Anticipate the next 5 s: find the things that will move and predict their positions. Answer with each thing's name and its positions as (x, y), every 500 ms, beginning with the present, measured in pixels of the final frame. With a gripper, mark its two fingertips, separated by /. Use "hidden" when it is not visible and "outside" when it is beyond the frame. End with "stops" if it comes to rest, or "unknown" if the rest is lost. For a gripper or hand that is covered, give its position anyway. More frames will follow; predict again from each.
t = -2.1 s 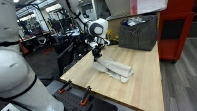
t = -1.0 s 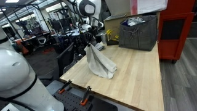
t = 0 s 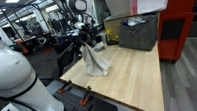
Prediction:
light grey towel: (95, 63) (92, 67) (92, 70) (92, 70) (92, 70) (92, 70) (92, 70) (92, 70) (93, 69) (101, 68) (109, 66)
gripper: (84, 46)/(84, 46) (77, 54)/(76, 53) (86, 52)/(81, 50) (101, 59)/(94, 55) (108, 67)/(100, 63) (110, 73)/(101, 70) (109, 76)/(103, 74) (108, 76)/(107, 75) (109, 72)/(108, 72) (120, 60)/(119, 60) (130, 51)/(130, 51)

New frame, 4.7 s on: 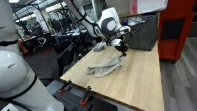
light grey towel: (106, 66) (110, 65) (110, 63) (111, 57) (113, 55) (115, 56) (119, 59) (123, 64) (127, 72) (129, 81) (129, 81)
gripper: (126, 55)/(125, 55) (129, 50)/(128, 50) (115, 43)/(115, 43) (113, 31)/(112, 31) (113, 25)/(112, 25) (117, 30)/(117, 30) (128, 35)/(128, 35) (136, 43)/(135, 43) (144, 50)/(143, 49) (133, 48)/(130, 45) (112, 46)/(108, 41)

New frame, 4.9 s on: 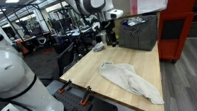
light grey towel: (129, 81) (129, 81) (129, 81) (129, 81) (129, 81) (129, 80) (118, 72) (112, 70) stops
gripper: (115, 46)/(111, 41) (105, 50)/(99, 45) (108, 58)/(102, 54) (112, 64)/(106, 60) (111, 66)/(108, 64) (105, 60)/(105, 60) (96, 51)/(95, 51) (91, 49)/(89, 48) (98, 51)/(92, 48) (106, 55)/(100, 51) (111, 57)/(105, 53)

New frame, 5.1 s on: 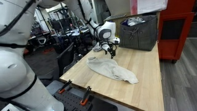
light grey towel: (111, 70) (111, 69) (111, 69) (112, 68) (113, 66) stops
gripper: (112, 58)/(107, 54) (114, 64)/(110, 61) (112, 61)/(111, 61) (115, 53)/(115, 52) (116, 45)/(115, 44) (118, 46)/(115, 42) (115, 59)/(113, 52) (109, 71)/(110, 63) (104, 75)/(106, 67) (106, 76)/(107, 68) (108, 77)/(108, 71)

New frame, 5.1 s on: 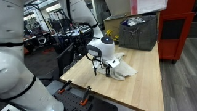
light grey towel: (114, 66) (114, 67) (113, 68) (111, 74) (108, 77) stops
gripper: (108, 76)/(108, 71) (110, 72)/(110, 71) (107, 76)/(107, 76) (99, 83)/(99, 82) (100, 78)/(98, 74) (104, 67)/(98, 61) (104, 61)/(98, 59) (103, 59)/(101, 59) (104, 60)/(104, 60) (103, 62)/(103, 62) (97, 62)/(97, 62)

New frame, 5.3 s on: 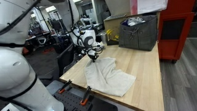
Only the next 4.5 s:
gripper: (94, 62)/(94, 62) (91, 62)/(91, 62) (86, 62)/(86, 62) (81, 61)/(81, 61) (87, 51)/(87, 51) (100, 50)/(100, 50) (105, 55)/(105, 55) (107, 58)/(107, 58) (106, 57)/(106, 57) (102, 56)/(102, 56)

